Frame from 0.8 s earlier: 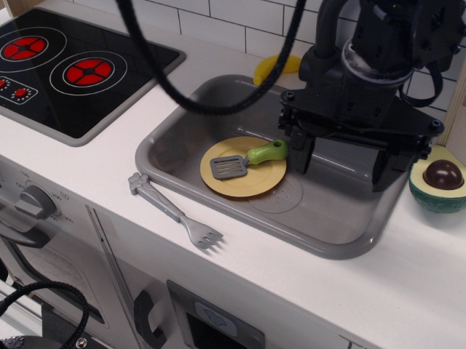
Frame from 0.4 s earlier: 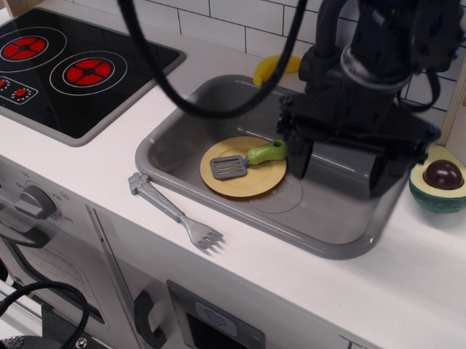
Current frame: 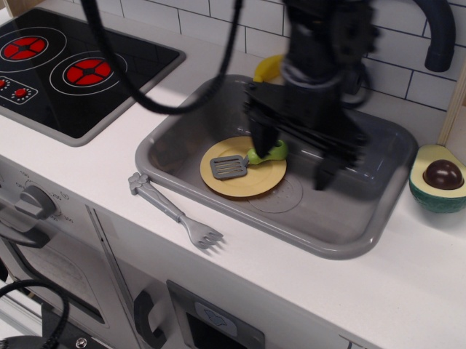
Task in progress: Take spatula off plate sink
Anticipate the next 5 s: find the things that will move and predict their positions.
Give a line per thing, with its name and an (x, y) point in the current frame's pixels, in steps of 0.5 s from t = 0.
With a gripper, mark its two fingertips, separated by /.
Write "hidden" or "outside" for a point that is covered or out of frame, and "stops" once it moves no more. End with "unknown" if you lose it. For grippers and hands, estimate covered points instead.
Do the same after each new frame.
green-handled gray spatula: (249, 159) (249, 159) (249, 159) (249, 159) (249, 159) (248, 158) (250, 156) (252, 140) (282, 155) (321, 194) (328, 216)
black robot gripper: (261, 158)/(319, 190) (244, 137)/(280, 172) (248, 129)/(279, 165) (251, 122)/(278, 158) (244, 135)/(269, 169) (248, 142)/(267, 167) (250, 147)/(261, 160) (251, 129)/(265, 142) (279, 143)/(298, 155) (313, 183)/(338, 194) (316, 213)/(352, 228)

